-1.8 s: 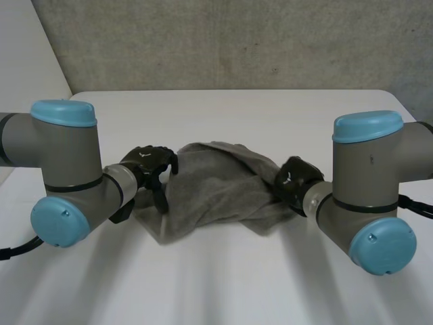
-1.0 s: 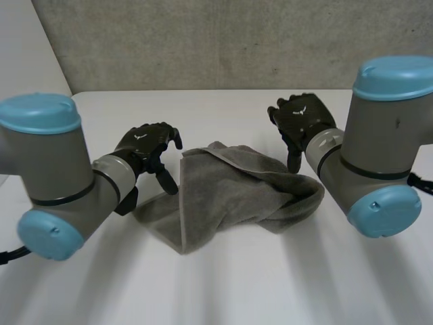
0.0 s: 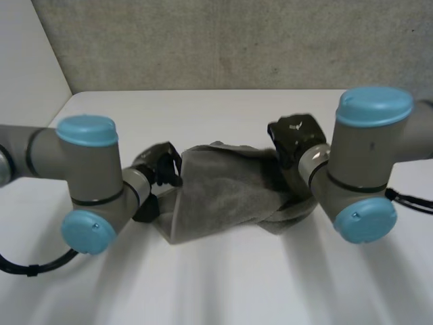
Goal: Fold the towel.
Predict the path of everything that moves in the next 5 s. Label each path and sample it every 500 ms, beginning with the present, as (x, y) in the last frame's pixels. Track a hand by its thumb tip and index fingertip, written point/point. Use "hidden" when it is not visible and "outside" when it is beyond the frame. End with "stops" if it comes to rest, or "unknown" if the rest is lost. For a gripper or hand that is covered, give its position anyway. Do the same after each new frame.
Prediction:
gray towel: (231, 188) (222, 173) (212, 158) (200, 122) (186, 52) (206, 160) (209, 180) (206, 189) (205, 190) (206, 188) (208, 180)
left robot hand: (179, 183)/(181, 172) (161, 154)/(163, 140) (143, 125)/(144, 107) (129, 102)/(130, 81) outside (150, 177)/(159, 160) (196, 236)/(209, 217) (159, 258)/(179, 213) (133, 255)/(151, 205) (126, 249)/(141, 199) (156, 244)/(171, 195)
right robot hand: (283, 161)/(273, 143) (285, 134)/(275, 117) (287, 107)/(278, 90) (289, 85)/(279, 69) outside (280, 173)/(261, 152) (285, 182)/(254, 135) (239, 180)/(204, 149) (208, 204)/(185, 185) (198, 217)/(186, 204) (235, 172)/(220, 151)

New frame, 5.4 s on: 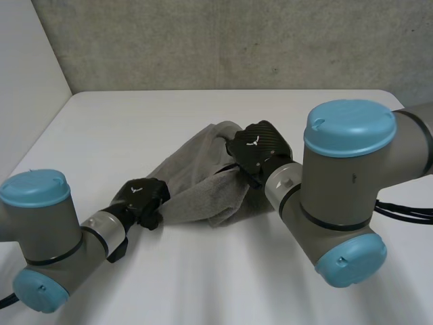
gray towel: (210, 178) (206, 155) (193, 69) (200, 99) (204, 155) (202, 160) (201, 160) (198, 156) (196, 154) (202, 151) (212, 146)
left robot hand: (158, 220)/(166, 201) (139, 118)/(145, 99) outside (140, 168)/(145, 157) (124, 169)/(130, 159) (102, 170)/(109, 162) (100, 169)/(107, 161) (96, 166)/(102, 157) (92, 163)/(98, 154) (88, 150)/(94, 140) (81, 129)/(89, 118)
right robot hand: (244, 176)/(231, 154) (255, 105)/(238, 84) outside (258, 182)/(242, 167) (272, 192)/(258, 165) (288, 205)/(275, 163) (271, 202)/(262, 169) (274, 187)/(267, 165) (283, 175)/(277, 157) (307, 161)/(299, 143) (345, 142)/(333, 124)

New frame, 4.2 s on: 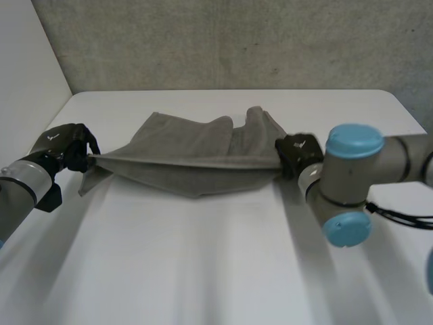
gray towel: (196, 154) (206, 149) (216, 144) (224, 160) (227, 176) (227, 172) (227, 175) (227, 175) (243, 176) (281, 179) (283, 179)
left robot hand: (91, 162)/(97, 154) (85, 142)/(92, 132) (79, 121)/(87, 110) (91, 136)/(99, 125) (115, 149)/(122, 140) (130, 133)/(137, 110) (128, 144)/(135, 100) (119, 168)/(124, 122) (114, 173)/(116, 127) (112, 172)/(114, 126) (110, 172)/(111, 125)
right robot hand: (284, 173)/(279, 155) (322, 153)/(313, 136) (360, 134)/(347, 116) (366, 136)/(353, 120) (345, 148)/(335, 134) (328, 146)/(320, 122) (337, 161)/(324, 116) (346, 199)/(328, 155) (370, 197)/(358, 167) (387, 162)/(379, 141) (274, 156)/(263, 134)

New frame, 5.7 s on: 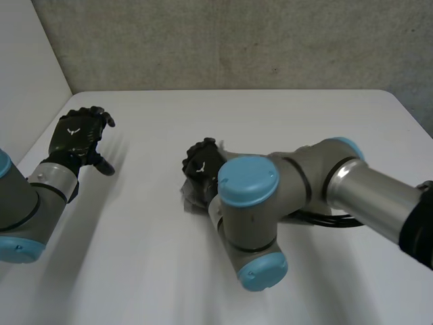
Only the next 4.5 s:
gray towel: (259, 185) (259, 185) (256, 184) (282, 195) (274, 195) (268, 196) (266, 199) (263, 202) (260, 202) (258, 202)
left robot hand: (111, 172)/(113, 125) (114, 174)/(116, 127) (117, 176)/(119, 129) (119, 175)/(122, 128) (150, 166)/(155, 112) (180, 180)/(189, 126) (209, 201)/(220, 149) (238, 222)/(251, 173) (231, 214)/(245, 164) (218, 202)/(233, 151)
right robot hand: (196, 198)/(185, 170) (321, 196)/(309, 142) (325, 208)/(314, 188) (344, 186)/(329, 163) (273, 209)/(256, 182) (266, 219)/(251, 184) (281, 223)/(269, 179) (296, 228)/(286, 174) (296, 222)/(287, 164) (293, 215)/(284, 155)

